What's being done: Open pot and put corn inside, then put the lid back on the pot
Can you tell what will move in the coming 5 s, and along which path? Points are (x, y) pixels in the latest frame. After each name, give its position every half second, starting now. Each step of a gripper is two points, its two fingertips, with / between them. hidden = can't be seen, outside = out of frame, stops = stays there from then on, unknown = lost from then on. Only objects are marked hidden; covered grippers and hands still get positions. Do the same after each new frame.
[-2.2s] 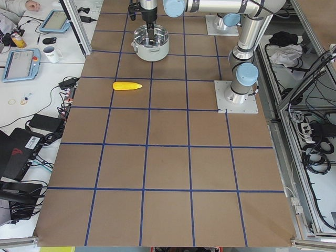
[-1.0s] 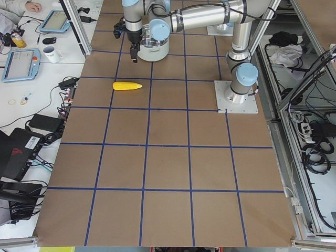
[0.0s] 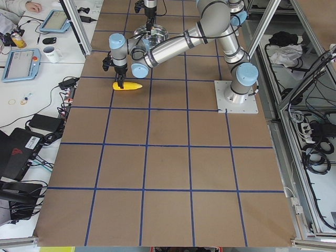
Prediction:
yellow corn cob: (127, 86) (128, 82) (129, 78) (131, 73) (140, 54) (149, 35) (152, 31) (152, 35) (151, 39) (150, 42) (150, 43)
glass pot lid: (151, 35) (154, 23) (157, 11) (160, 0) hidden hidden hidden hidden hidden hidden hidden
left gripper: (121, 89)/(122, 82) (123, 86)/(123, 80) (124, 84)/(125, 78) (126, 80)/(127, 74) (135, 61)/(135, 56) (144, 42)/(144, 37) (147, 39)/(147, 34) (146, 42)/(147, 36) (149, 42)/(149, 37) (149, 43)/(149, 37) (146, 43)/(147, 37)

